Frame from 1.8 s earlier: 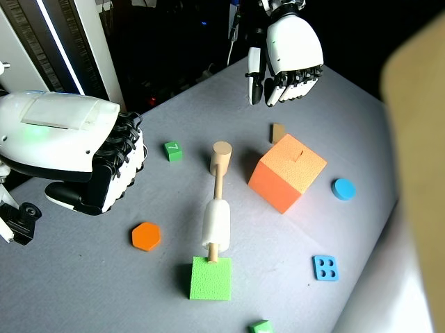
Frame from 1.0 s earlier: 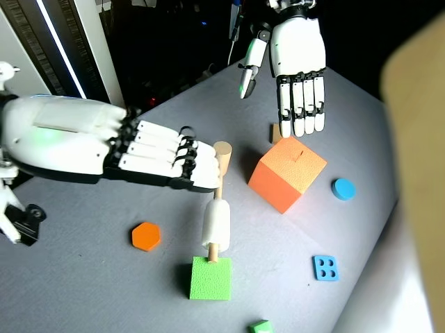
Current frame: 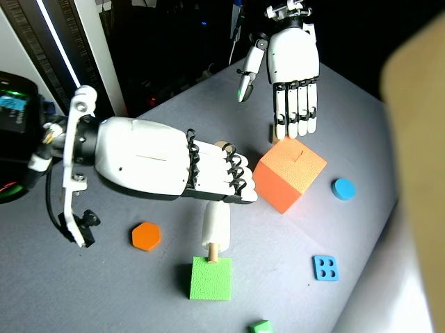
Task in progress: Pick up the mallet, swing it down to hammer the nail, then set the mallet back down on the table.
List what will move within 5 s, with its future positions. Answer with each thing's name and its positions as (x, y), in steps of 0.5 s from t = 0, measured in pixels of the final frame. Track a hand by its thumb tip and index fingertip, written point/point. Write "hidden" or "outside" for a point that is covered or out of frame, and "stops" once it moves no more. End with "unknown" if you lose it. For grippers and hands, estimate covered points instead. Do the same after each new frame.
left robot hand: (186, 157) (204, 162) (229, 182) (233, 192) (235, 197) (232, 198) (228, 202) (229, 201) (229, 200) (228, 203) (226, 204)
right robot hand: (241, 101)/(280, 138) (250, 103)/(295, 138) (244, 111)/(289, 146) (243, 113)/(288, 147) stops

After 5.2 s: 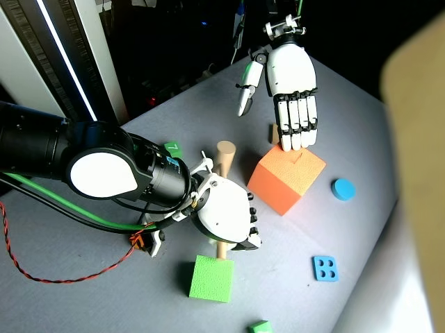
wooden mallet with white grip: (222, 203) (215, 203) (202, 199) (187, 182) (200, 164) (232, 169) (263, 173) (282, 176) (281, 176) (251, 193) (275, 180)
left robot hand: (226, 204) (218, 207) (206, 203) (193, 186) (209, 168) (240, 172) (271, 176) (289, 178) (287, 178) (254, 196) (280, 182)

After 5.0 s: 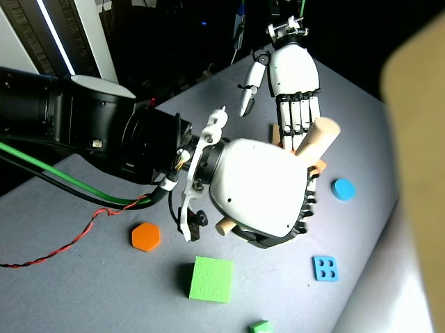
wooden mallet with white grip: (275, 180) (274, 178) (259, 193) (203, 183) (186, 183) (195, 190) (198, 189) (200, 194) (200, 195) (200, 197) (202, 202)
left robot hand: (280, 182) (280, 180) (263, 194) (208, 185) (191, 185) (199, 191) (202, 191) (203, 195) (203, 196) (202, 196) (203, 193)
right robot hand: (242, 115)/(288, 151) (242, 115)/(288, 151) (242, 115)/(288, 151) (242, 116)/(288, 151) (242, 116)/(288, 151) (242, 116)/(288, 151) (242, 116)/(288, 151) (242, 116)/(288, 151) (246, 117)/(292, 153) (257, 113)/(306, 149) (269, 106)/(325, 143)

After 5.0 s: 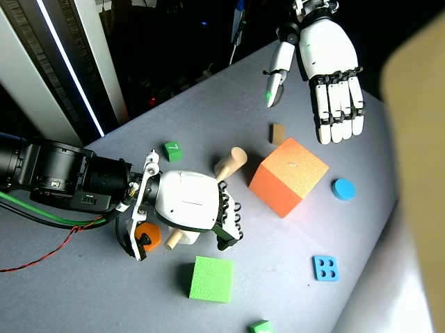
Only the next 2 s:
wooden mallet with white grip: (202, 202) (204, 219) stops
left robot hand: (203, 193) (206, 188) (195, 176) (172, 175) (154, 175)
right robot hand: (269, 106)/(325, 143) (271, 105)/(327, 142) (270, 105)/(325, 142) (267, 105)/(314, 129) (265, 105)/(305, 119)

